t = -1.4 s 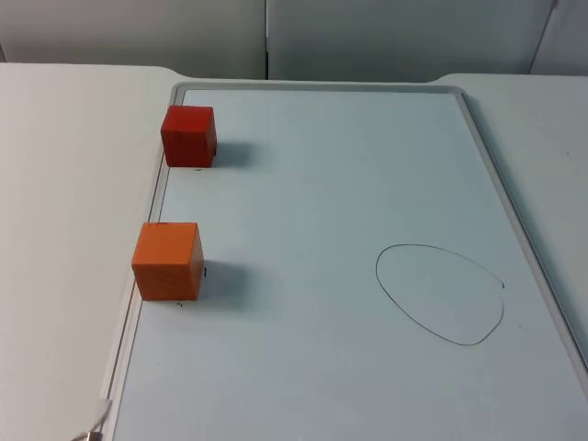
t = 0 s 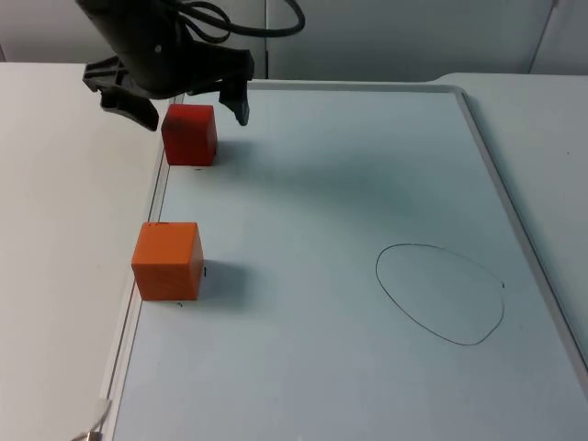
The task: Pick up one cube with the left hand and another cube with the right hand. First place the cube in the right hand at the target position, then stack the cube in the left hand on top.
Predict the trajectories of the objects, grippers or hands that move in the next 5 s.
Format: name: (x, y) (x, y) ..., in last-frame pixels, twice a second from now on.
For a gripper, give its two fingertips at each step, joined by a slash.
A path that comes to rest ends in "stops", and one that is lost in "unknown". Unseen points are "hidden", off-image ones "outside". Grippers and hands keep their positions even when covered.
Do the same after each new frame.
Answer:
red cube: (189, 135) (189, 135) (189, 135) (189, 131) (186, 113) hidden hidden hidden hidden hidden hidden
robot's left gripper: (165, 124)/(235, 121) (162, 111)/(232, 111) (162, 121)/(230, 123) (175, 126)/(219, 127) (157, 54)/(199, 54) outside outside outside outside outside outside

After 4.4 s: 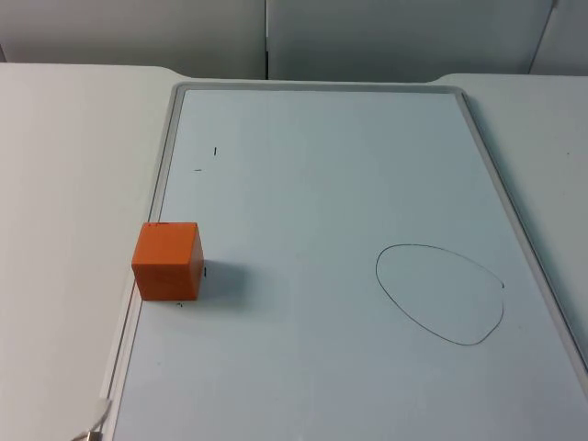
orange cube: (168, 261) (168, 261) (168, 261) (168, 261) (168, 261) (168, 261) (168, 262) (235, 147) (368, 173) (502, 199) (565, 222)
robot's right gripper: outside outside (188, 52)/(245, 3) (158, 231)/(201, 169) (142, 262)/(180, 204) (155, 299)/(188, 243) (162, 284)/(180, 250) (230, 146)/(252, 111) outside outside (578, 224)/outside

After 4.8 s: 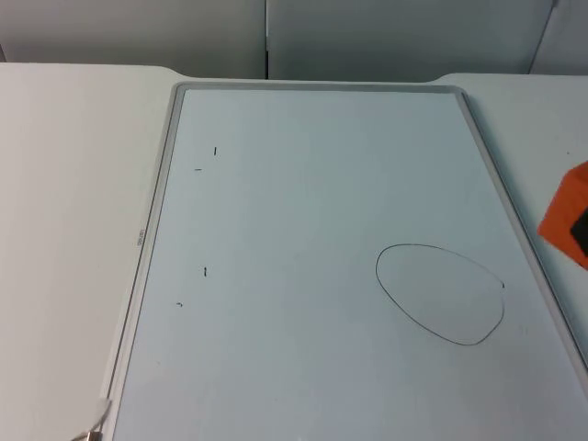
red cube: hidden hidden hidden hidden hidden hidden hidden hidden hidden (404, 127) (431, 155)
orange cube: (582, 214) (539, 235) (496, 255) (458, 273) (445, 275) (449, 274) stops
robot's left gripper: outside outside outside outside outside outside outside outside outside (344, 52)/(391, 73) (436, 134)/(476, 159)
robot's right gripper: outside (539, 264)/(580, 242) (463, 292)/(502, 273) (441, 288)/(477, 270) (424, 292)/(461, 274) (429, 293)/(465, 273) (424, 296)/(473, 271) outside outside stops

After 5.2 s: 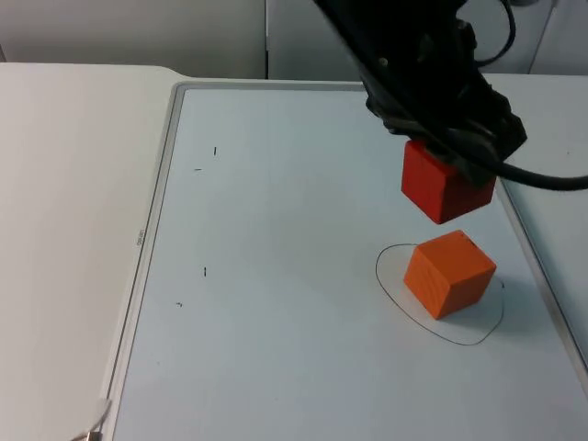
red cube: (448, 175) (447, 200) (448, 229) (460, 232) stops
robot's left gripper: (443, 151)/(482, 177) (443, 178)/(482, 204) (445, 201)/(485, 227) (457, 207)/(497, 234) (453, 212)/(492, 239) (446, 213)/(498, 246) (449, 197)/(507, 233) outside/(561, 30) outside stops

